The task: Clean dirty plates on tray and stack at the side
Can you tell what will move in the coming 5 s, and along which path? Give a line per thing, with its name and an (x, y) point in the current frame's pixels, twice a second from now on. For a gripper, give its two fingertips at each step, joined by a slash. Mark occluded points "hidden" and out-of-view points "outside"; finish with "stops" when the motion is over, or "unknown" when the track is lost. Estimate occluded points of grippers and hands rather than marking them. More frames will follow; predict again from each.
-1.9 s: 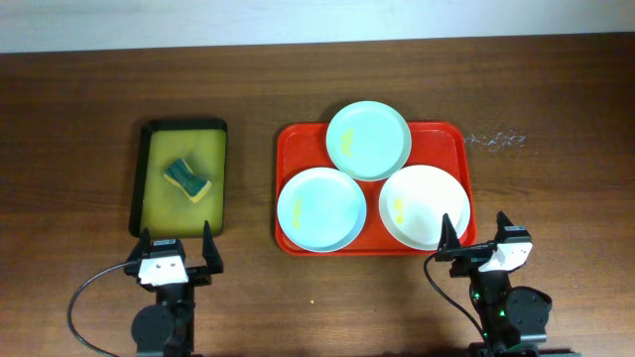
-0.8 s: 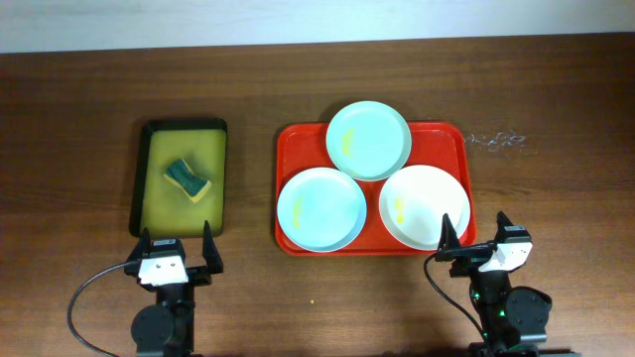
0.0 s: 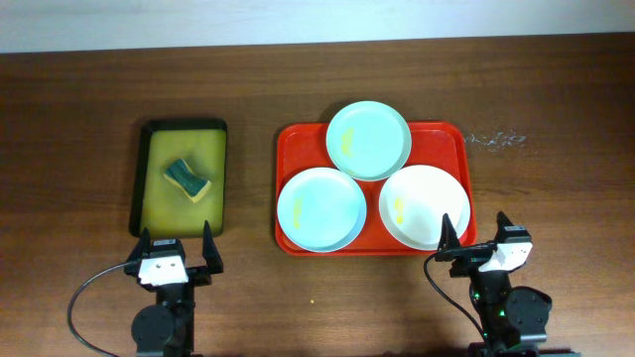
green and yellow sponge: (188, 179) (188, 179) (188, 179) (188, 180) (188, 180) (175, 164) (185, 165) (238, 179) (290, 193) (320, 202) (319, 205)
robot's left gripper: (149, 230)/(204, 223) (162, 200)/(226, 218) (166, 127)/(218, 122) (171, 184)/(204, 155) (186, 184)/(186, 183) (165, 146)/(165, 146) (181, 139)/(181, 139) (326, 197)/(326, 197) (329, 196)/(329, 196) (324, 199)/(324, 199) (322, 202)/(322, 202)
robot's right gripper: (446, 216)/(496, 214) (446, 216)/(496, 214) (446, 216)/(496, 214) (446, 216)/(496, 214) (446, 216)/(496, 214) (446, 216)/(496, 214) (446, 216)/(496, 214) (446, 216)/(496, 214) (448, 214)/(499, 212) (435, 202)/(480, 196) (374, 174)/(409, 181)

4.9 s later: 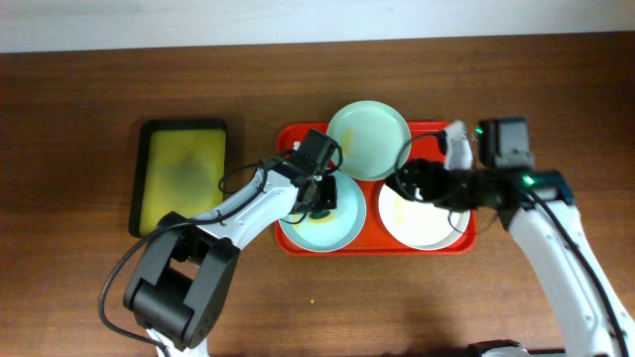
green and yellow sponge: (319, 205) (319, 205) (317, 209) (322, 207) (320, 208) (313, 211) (303, 206) (297, 203) (303, 205) (311, 206) (312, 216)
robot's left gripper: (322, 201)/(322, 201) (322, 202)/(322, 202) (320, 207)/(320, 207) (330, 210)/(330, 210) (300, 198)/(300, 198) (307, 211)/(326, 210) (312, 208)/(315, 208) (303, 194)/(303, 194) (282, 202)/(282, 202) (325, 201)/(325, 201) (312, 214)/(312, 214)
robot's right gripper: (386, 181)/(418, 190) (356, 189)/(378, 190) (358, 195)/(362, 195) stops

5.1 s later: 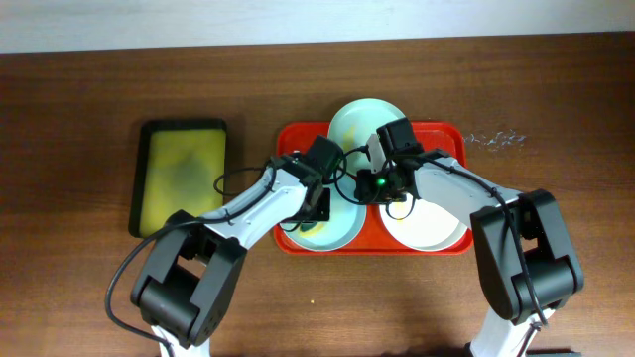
green and yellow sponge: (311, 218) (271, 185) (218, 179) (208, 178) (214, 178) (250, 178) (268, 177) (270, 175) (275, 175) (282, 175) (290, 177)
light blue plate: (321, 209) (331, 201) (341, 159) (336, 160) (357, 139) (501, 132) (512, 151) stops
pale green plate: (370, 138) (370, 138) (370, 138) (370, 138) (370, 138) (370, 138) (370, 138) (365, 142) (337, 163) (332, 174) (342, 179)
robot's left gripper: (305, 216)/(305, 216) (269, 179)/(269, 179) (205, 173)/(205, 173) (205, 172)/(205, 172) (211, 173)/(211, 173) (252, 173)/(252, 173) (267, 170)/(267, 170) (268, 167)/(268, 167) (276, 168)/(276, 168) (276, 166)/(276, 166) (292, 168)/(292, 168)
robot's right gripper: (356, 196)/(359, 196) (374, 195)/(374, 195) (391, 148)/(391, 148) (353, 123)/(353, 123) (406, 113)/(406, 113) (550, 149)/(551, 149) (558, 153)/(571, 168) (405, 131)/(423, 131) (386, 145)/(386, 145) (357, 188)/(357, 188) (384, 183)/(384, 183)

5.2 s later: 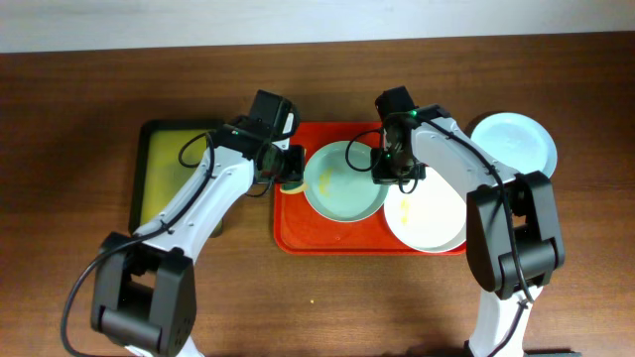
green and yellow sponge: (293, 178) (311, 173) (322, 184) (302, 190) (302, 190) (319, 189) (250, 154) (197, 151) (216, 151) (241, 151) (242, 152)
pale green plate: (345, 180) (336, 185) (335, 185) (331, 186) (330, 186) (331, 187) (334, 166) (380, 118) (480, 129) (520, 150) (520, 150)
robot's left gripper: (293, 170)/(293, 170) (309, 166)/(309, 166) (327, 181)/(327, 181) (318, 169)/(318, 169) (294, 186)/(294, 186) (322, 185)/(322, 185) (231, 142)/(231, 142) (193, 143)/(193, 143) (218, 143)/(218, 143) (238, 142)/(238, 142) (240, 143)/(240, 143)
robot's right gripper: (388, 180)/(388, 180) (376, 184)/(376, 184) (376, 184)/(376, 184) (372, 185)/(372, 185) (372, 187)/(372, 187) (373, 189)/(373, 189) (382, 167)/(382, 167) (358, 102)/(358, 102) (580, 143)/(580, 143) (528, 119)/(561, 134) (451, 226)/(472, 231)

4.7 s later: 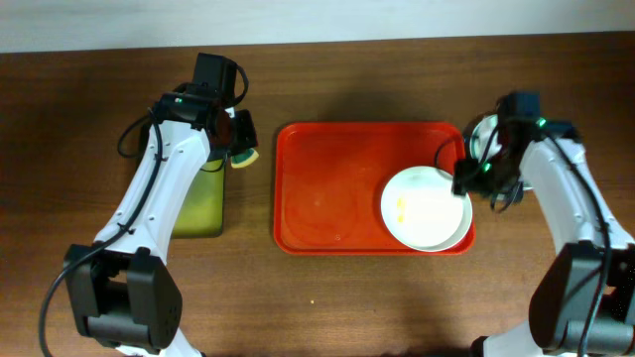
green and yellow sponge: (241, 152) (242, 152) (242, 152) (211, 157) (190, 169) (251, 182) (322, 180) (305, 173) (288, 165) (238, 171) (195, 176)
white plate: (426, 208) (416, 205) (414, 204) (375, 198) (343, 192) (341, 193) (338, 193) (336, 192) (334, 192) (333, 191) (337, 187)
robot's left gripper: (238, 143)/(238, 143) (240, 143)/(240, 143) (240, 143)/(240, 143) (238, 142)/(238, 142) (189, 168)/(189, 168) (189, 150)/(189, 150) (335, 186)/(335, 186) (331, 183)/(331, 183) (290, 167)/(290, 167) (186, 159)/(186, 159) (150, 154)/(190, 130)
robot's right gripper: (453, 192)/(486, 195) (438, 219)/(457, 225) (450, 206)/(469, 211) (417, 201)/(423, 202) (380, 192)/(384, 192) (380, 192)/(384, 193) (374, 193)/(378, 194) stops

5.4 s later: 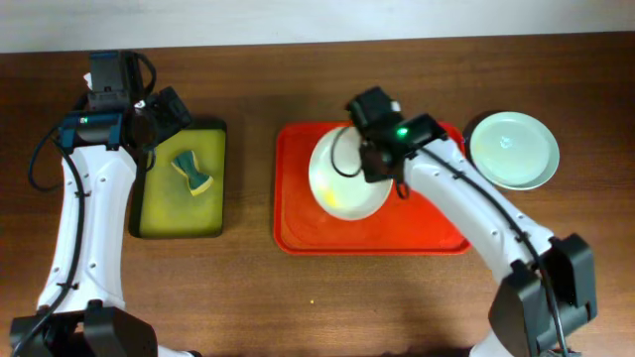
white plate: (350, 174) (389, 138) (497, 132) (524, 128) (505, 131) (511, 142) (514, 149) stops
robot's right gripper: (392, 161)/(393, 161) (389, 112)/(389, 111) (594, 151)/(595, 151) (556, 132)/(591, 164) (529, 151)/(544, 160) (529, 177)/(529, 177) (466, 176)/(519, 194) (441, 201)/(494, 208) (452, 230)/(502, 229) (456, 208)/(505, 210) (452, 213)/(501, 216)

